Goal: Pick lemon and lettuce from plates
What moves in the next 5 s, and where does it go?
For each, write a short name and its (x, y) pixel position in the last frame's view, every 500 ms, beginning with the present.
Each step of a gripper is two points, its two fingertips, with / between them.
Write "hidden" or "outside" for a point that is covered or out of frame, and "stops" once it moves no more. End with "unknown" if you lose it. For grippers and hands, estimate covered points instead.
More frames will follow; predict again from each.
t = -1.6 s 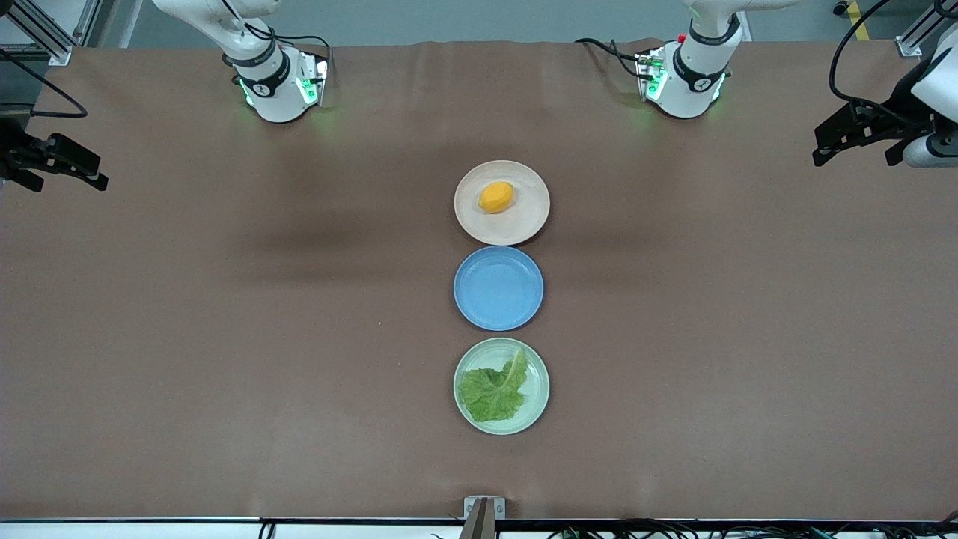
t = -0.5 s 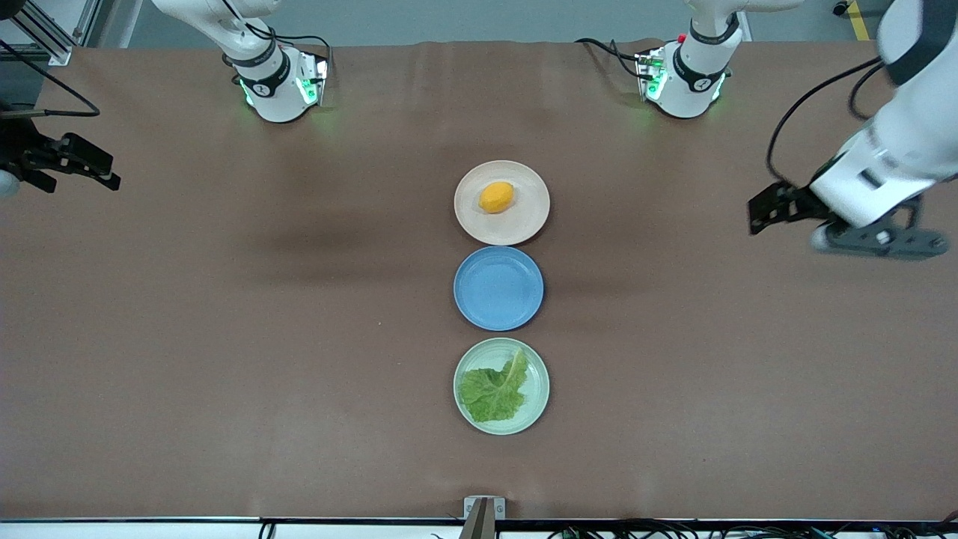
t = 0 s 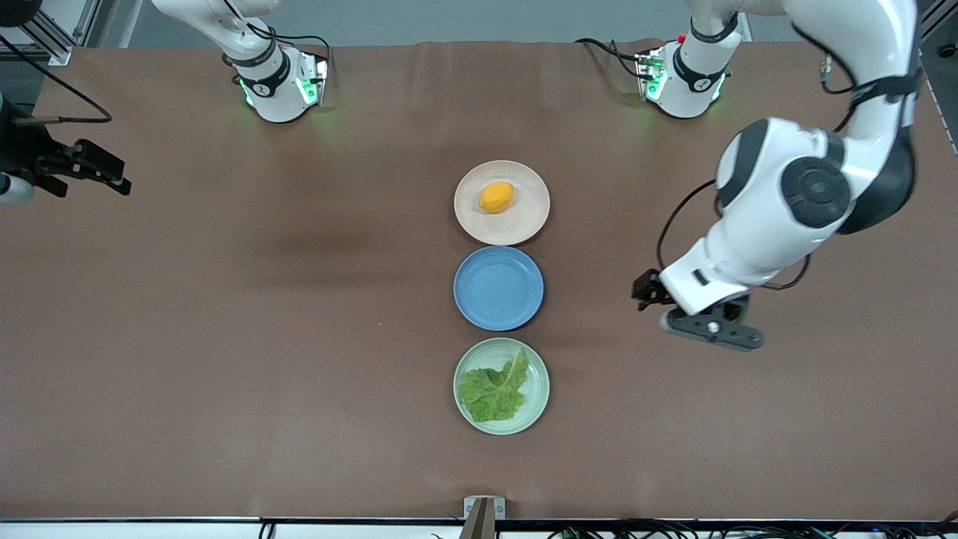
yellow lemon: (497, 196) (497, 196) (497, 196) (497, 196) (497, 196) (495, 196) (494, 199) (489, 203) (410, 242) (310, 293) (247, 327)
green lettuce leaf: (494, 391) (494, 391) (494, 391) (494, 391) (494, 391) (494, 391) (494, 391) (495, 397) (521, 398) (562, 394) (648, 356)
robot's left gripper: (643, 307)/(695, 320) (565, 332)/(610, 351) (532, 362)/(569, 380) (501, 362)/(532, 378) (497, 364)/(520, 377) (502, 366)/(522, 377) (507, 369)/(514, 373) (514, 377)/(516, 378) (525, 393)/(527, 394) (577, 361)/(579, 362) (662, 326)/(665, 327)
robot's right gripper: (68, 192)/(127, 190) (94, 226)/(148, 227) (232, 199)/(277, 216) (388, 170)/(427, 193) (455, 168)/(486, 193) (483, 174)/(508, 200) (485, 184)/(507, 208) (484, 194)/(499, 210) (414, 224)/(439, 236) (290, 294)/(319, 297) (232, 330)/(259, 327)

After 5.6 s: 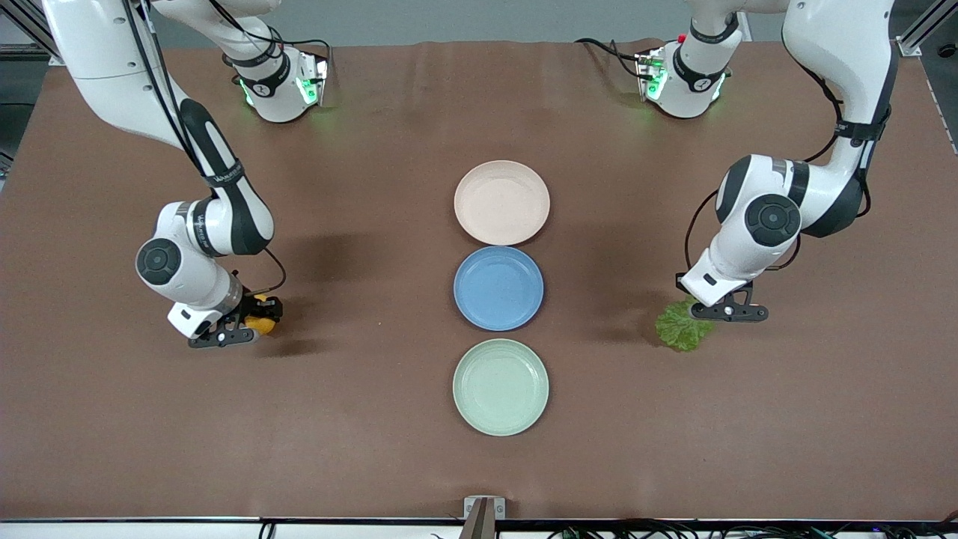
robot's left gripper: (697, 296)/(699, 296) (706, 295)/(708, 295) (702, 294)/(712, 295) (700, 302)/(740, 302) (718, 308)/(768, 304) (763, 311)/(817, 302) (789, 284)/(848, 274) (804, 238)/(867, 232) (821, 194)/(888, 190) (839, 164)/(907, 162) (828, 157)/(896, 157)
robot's right gripper: (249, 322)/(274, 318) (254, 310)/(278, 306) (253, 305)/(280, 301) (213, 314)/(256, 309) (142, 304)/(191, 302) (71, 293)/(125, 294) (43, 283)/(100, 284) (62, 266)/(118, 266) (64, 231)/(120, 231) (55, 215)/(113, 215) (50, 195)/(108, 195)

